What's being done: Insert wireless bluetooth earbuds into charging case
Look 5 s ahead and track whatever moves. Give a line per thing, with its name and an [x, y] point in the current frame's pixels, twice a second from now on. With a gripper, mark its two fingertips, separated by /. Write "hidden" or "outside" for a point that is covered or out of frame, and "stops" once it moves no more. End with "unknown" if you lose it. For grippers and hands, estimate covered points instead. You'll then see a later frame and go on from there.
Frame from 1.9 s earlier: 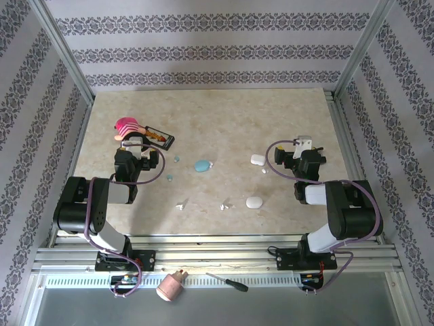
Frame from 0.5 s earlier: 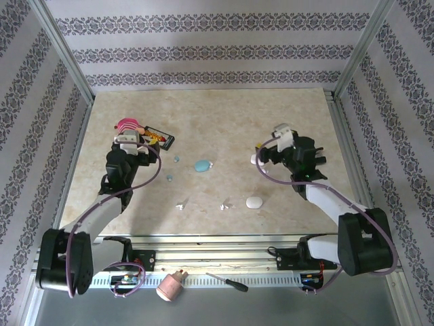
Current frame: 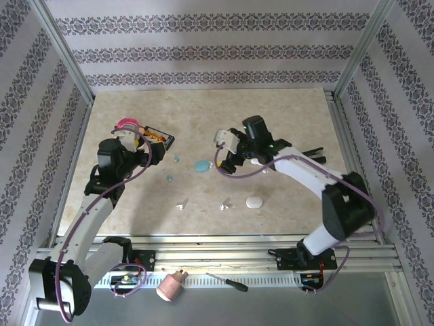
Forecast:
light blue earbud charging case: [202, 166] [202, 166] [202, 166] [202, 166] [205, 162] [218, 156] [219, 158] [216, 160] stops
robot's left gripper: [139, 141]/[161, 142] [143, 151]/[165, 152] [144, 154]/[165, 154] [145, 154]/[166, 154] [152, 153]/[172, 155] [190, 147]/[203, 164] [212, 158]/[215, 178] [215, 157]/[218, 173] stops
robot's right gripper: [216, 164]/[223, 141] [205, 166]/[205, 150] [204, 170]/[201, 156] [205, 171]/[203, 162] [206, 171]/[205, 163] [221, 162]/[221, 155] [222, 164]/[222, 157] [220, 165]/[220, 158] stops

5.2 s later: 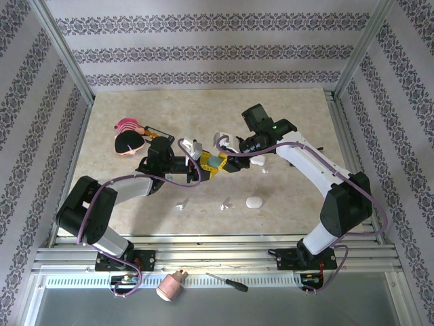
light blue earbud charging case: [216, 162] [216, 162] [217, 162] [217, 162] [216, 160] [208, 150] [189, 133] [171, 126] [156, 120] stops
robot's left gripper: [217, 160]/[218, 170] [218, 161]/[218, 168] [218, 161]/[218, 168] [217, 160]/[218, 168] [218, 162]/[218, 169] [213, 156]/[214, 163] [185, 131]/[188, 136] [160, 121]/[165, 125] [156, 122]/[161, 126] stops
robot's right gripper: [219, 168]/[219, 161] [219, 170]/[219, 157] [221, 168]/[222, 152] [222, 166]/[224, 150] [223, 157]/[227, 141] [222, 157]/[231, 138] [214, 154]/[228, 140] [190, 157]/[201, 153] [176, 157]/[183, 158] [174, 156]/[180, 157] [174, 158]/[178, 158]

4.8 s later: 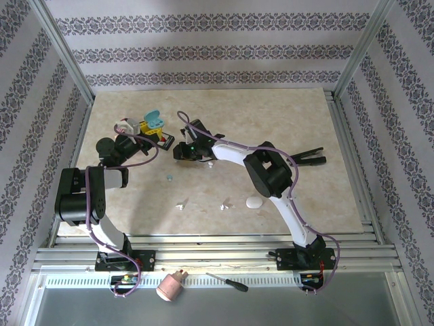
light blue earbud charging case: [154, 120] [153, 120] [155, 120] [177, 124] [181, 126] [182, 126] [182, 126] [183, 127] [188, 131] [194, 134] [199, 139]
light blue earbud: [176, 159] hidden hidden hidden [235, 177] [234, 177] [233, 177] [233, 177] hidden hidden hidden
robot's left gripper: [155, 122]/[160, 127] [154, 123]/[159, 127] [156, 123]/[161, 128] [181, 127]/[184, 134] [182, 129]/[186, 135] [183, 129]/[186, 135] [183, 129]/[186, 135] [183, 129]/[186, 136] [184, 131]/[187, 137] [194, 138]/[197, 144] [199, 141]/[201, 148]
robot's right gripper: [174, 156]/[179, 157] [173, 160]/[176, 159] [198, 165]/[201, 164] [237, 173]/[240, 174] [233, 174]/[238, 174] [232, 173]/[236, 174] [231, 173]/[235, 174] [233, 173]/[236, 174] [246, 165]/[248, 166] [240, 153]/[243, 153] [213, 145]/[215, 143]

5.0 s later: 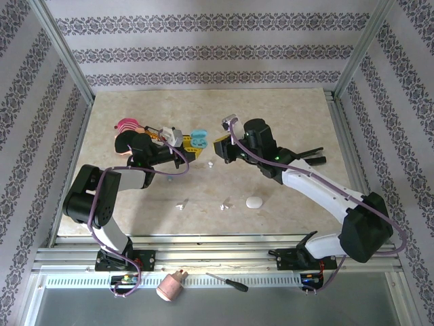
light blue earbud charging case: [199, 139] [200, 141] [200, 140] [197, 138] [183, 130] [160, 120] [157, 120] stops
light blue earbud: hidden hidden [203, 144] hidden [187, 134] [165, 124] [162, 123] [159, 122] stops
robot's left gripper: [199, 141]/[201, 148] [201, 144]/[202, 151] [201, 143]/[202, 150] [201, 142]/[202, 149] [184, 132]/[186, 138] [159, 122]/[164, 127] [155, 122]/[160, 127] stops
robot's right gripper: [212, 145]/[214, 143] [202, 144]/[203, 143] [202, 142]/[204, 141] [199, 144]/[206, 138] [201, 151]/[211, 143] [178, 174]/[186, 168] [168, 164]/[175, 164] [166, 170]/[172, 170] [161, 175]/[167, 175] [162, 177]/[168, 177] [164, 179]/[170, 178]

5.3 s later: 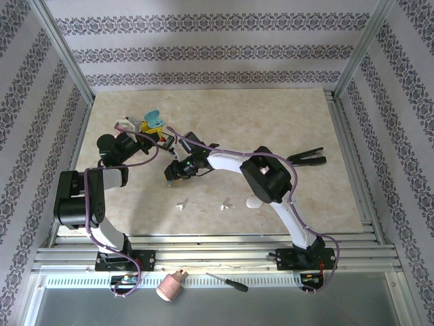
light blue earbud charging case: [154, 119] [154, 119] [154, 119] [153, 118] [153, 118] [153, 118] [153, 118] [152, 118] [165, 123] [180, 128] [185, 131]
light blue earbud: [158, 122] [158, 122] [158, 122] [158, 122] [158, 122] [158, 122] [158, 122] [157, 122] [170, 126] [185, 131] hidden
light blue earbud: [170, 183] [169, 186] [168, 187] [167, 188] [167, 190] [167, 191] [170, 190] [176, 189] hidden hidden hidden
robot's left gripper: [155, 122]/[160, 126] [155, 122]/[160, 126] [154, 122]/[160, 126] [154, 122]/[160, 126] [154, 122]/[160, 126] [154, 121]/[159, 125] [153, 121]/[158, 125] [152, 121]/[158, 125] [163, 124]/[169, 128] [181, 131]/[186, 136] [186, 133]/[191, 139]
robot's right gripper: [165, 180]/[170, 180] [164, 183]/[170, 183] [165, 187]/[170, 186] [163, 184]/[168, 183] [164, 186]/[170, 185] [163, 189]/[168, 188] [164, 191]/[168, 190] [170, 190]/[173, 189] [203, 169]/[206, 169] [206, 142]/[209, 142] [190, 130]/[194, 129]

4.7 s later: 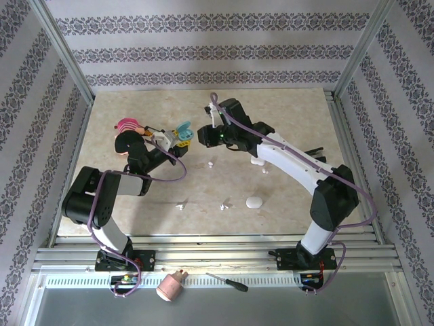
light blue earbud charging case: [184, 131] [186, 132] [187, 133] [187, 133] [189, 133] [190, 134] [192, 135] [199, 135] [208, 136] [211, 139] [216, 137]
robot's left gripper: [184, 133]/[190, 139] [186, 134]/[191, 140] [187, 134]/[192, 140] [187, 134]/[192, 140] [188, 135]/[193, 141] [192, 137]/[197, 144] [192, 135]/[197, 141] [197, 133]/[202, 139] [209, 133]/[213, 140] [207, 130]/[217, 148] [199, 141]/[212, 161]
robot's right gripper: [198, 136]/[202, 135] [188, 133]/[191, 132] [185, 136]/[188, 136] [181, 138]/[188, 136] [192, 135]/[204, 132] [190, 125]/[202, 123] [192, 131]/[204, 131] [206, 134]/[215, 139] [210, 133]/[211, 137] [213, 137]/[214, 139] [217, 135]/[219, 137]

